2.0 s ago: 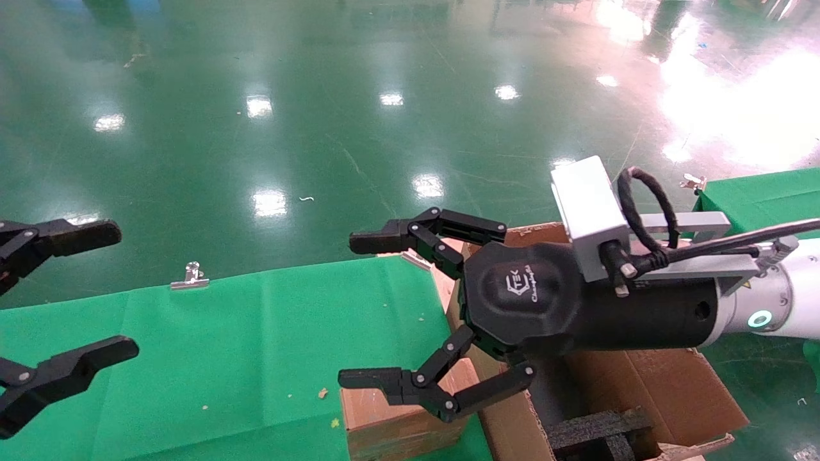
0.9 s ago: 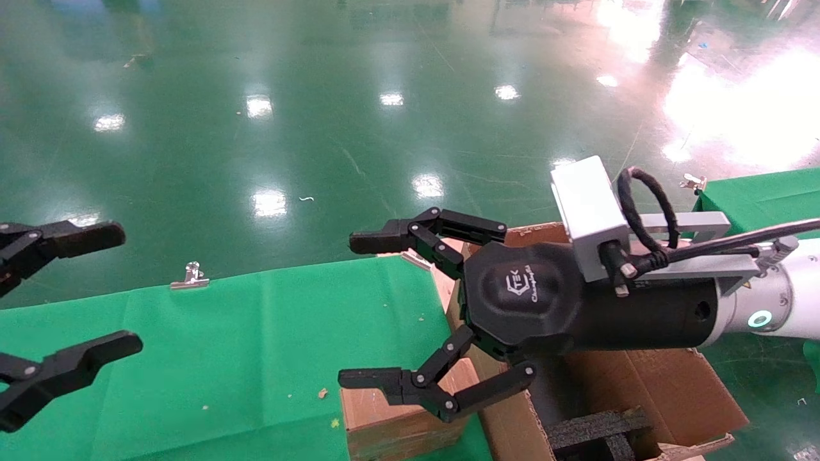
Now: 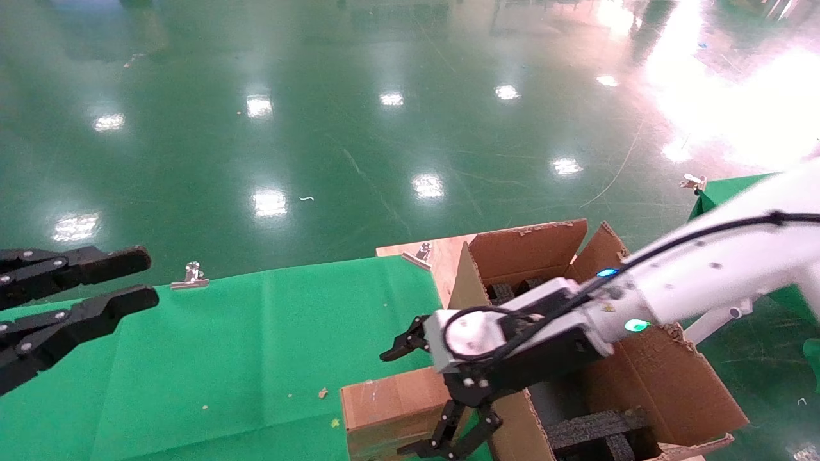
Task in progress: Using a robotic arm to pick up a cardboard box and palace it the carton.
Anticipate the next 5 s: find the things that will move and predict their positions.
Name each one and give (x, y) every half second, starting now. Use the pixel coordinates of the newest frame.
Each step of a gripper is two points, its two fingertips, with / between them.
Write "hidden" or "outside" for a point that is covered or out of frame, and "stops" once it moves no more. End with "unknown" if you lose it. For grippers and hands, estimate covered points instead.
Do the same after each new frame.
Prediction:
small brown cardboard box: (410, 415) (410, 415) (410, 415) (410, 415) (411, 417) (403, 356) (392, 275) (449, 213) (539, 222) (622, 269) (650, 295)
robot's left gripper: (47, 312)/(40, 273) (48, 295)/(47, 286) (48, 294)/(47, 287) (48, 309)/(41, 275) (36, 339)/(21, 256) (24, 356)/(7, 249) stops
robot's right gripper: (402, 442)/(384, 369) (420, 431)/(395, 370) (427, 430)/(399, 372) (423, 427)/(399, 377) (413, 417)/(401, 389) (404, 360)/(397, 344) (393, 270)/(387, 254) (437, 212)/(432, 196) (565, 198)/(561, 183) (632, 249)/(633, 236) (655, 270)/(661, 262)

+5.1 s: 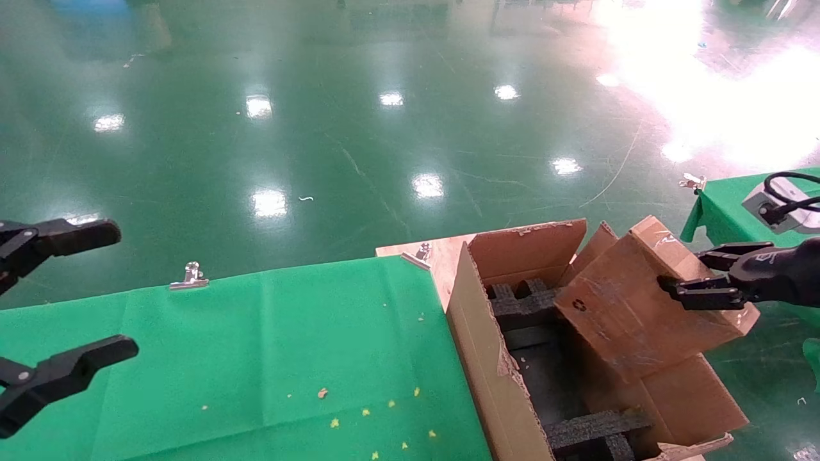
small brown cardboard box: (653, 300) (654, 305) (655, 310) (656, 315) (645, 336) (628, 344) (617, 344) (616, 337) (619, 329) (611, 344) (609, 357)
robot's right gripper: (658, 273)/(664, 265) (657, 271)/(664, 265) (658, 275)/(667, 272) (663, 291)/(673, 288) (654, 310)/(663, 307) (635, 321)/(643, 318) (611, 331)/(618, 327) (615, 310)/(622, 307) (617, 299)/(624, 296) (605, 325)/(611, 321) (602, 345)/(608, 341)

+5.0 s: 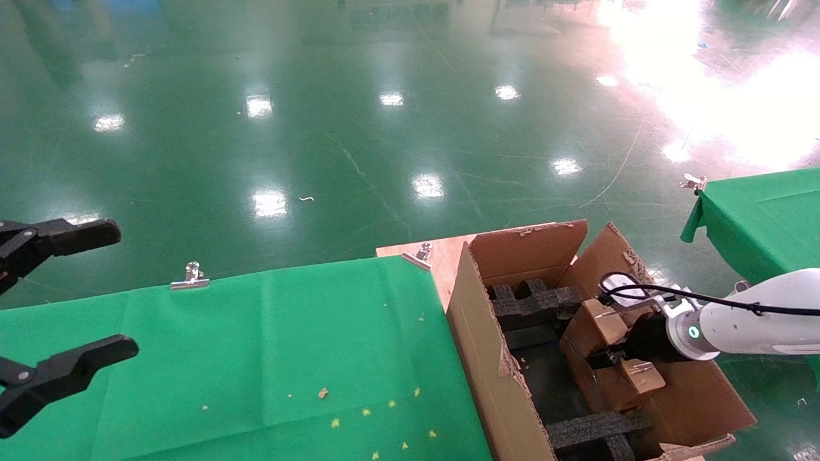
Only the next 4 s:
small brown cardboard box: (609, 357) (607, 359) (605, 359) (595, 365) (586, 373) stops
robot's right gripper: (602, 345)/(608, 341) (600, 349)/(606, 344) (597, 347)/(610, 337) (587, 318)/(613, 300) (528, 244)/(562, 220) (475, 230)/(510, 204) (450, 241)/(482, 211) (406, 261)/(435, 222) (367, 287)/(391, 234)

